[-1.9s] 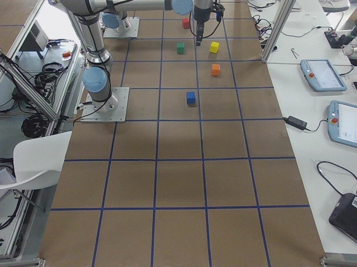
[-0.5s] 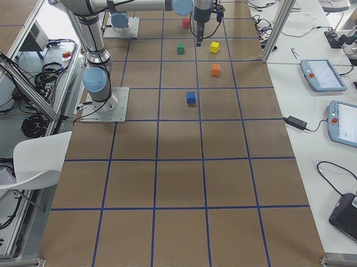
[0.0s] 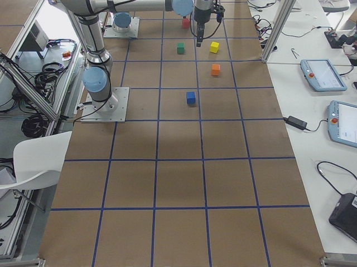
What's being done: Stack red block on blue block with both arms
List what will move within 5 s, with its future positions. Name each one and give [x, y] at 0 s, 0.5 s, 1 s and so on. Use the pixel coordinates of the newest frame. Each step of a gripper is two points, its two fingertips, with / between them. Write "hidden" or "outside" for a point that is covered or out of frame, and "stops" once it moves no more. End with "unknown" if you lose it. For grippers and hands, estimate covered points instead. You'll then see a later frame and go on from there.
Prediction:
red block: [186, 23] [186, 23] [187, 24] [190, 27] [193, 31] [189, 45] [186, 56] [185, 58] [183, 61] stops
left gripper: [186, 21]/[186, 17] [186, 23]/[186, 19] [187, 24]/[187, 22] [190, 28]/[190, 25] [193, 32]/[193, 29] [189, 46]/[189, 43] [187, 56]/[187, 53] outside outside outside outside
right gripper: [199, 47]/[199, 41] [198, 47]/[198, 41] [197, 47]/[198, 41] [198, 47]/[198, 41] [198, 47]/[198, 41] [198, 47]/[198, 41] [197, 47]/[198, 41] [195, 46]/[196, 41] [193, 46]/[195, 41] [188, 49]/[191, 44] [183, 54]/[186, 50]

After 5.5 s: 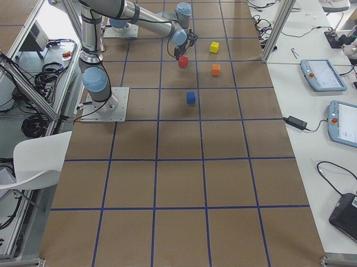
red block: [183, 62] [183, 62] [184, 62] [186, 62] [191, 64] [194, 74] [193, 86] [191, 91] stops
right gripper: [177, 60]/[181, 56] [178, 61]/[183, 57] [179, 62]/[184, 58] [182, 63]/[186, 59] [188, 65]/[191, 61] [192, 75]/[194, 71] [191, 87]/[193, 83] [189, 92]/[191, 88] stops

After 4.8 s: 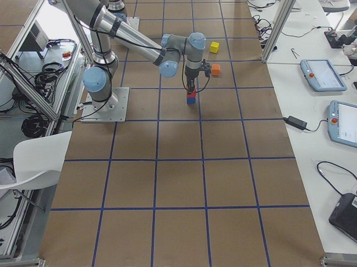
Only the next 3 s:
right gripper: [190, 93]/[191, 89] [191, 94]/[192, 89] [192, 94]/[193, 87] [196, 80]/[197, 74] [199, 67]/[199, 61] [197, 57]/[197, 52] [195, 48]/[196, 42]

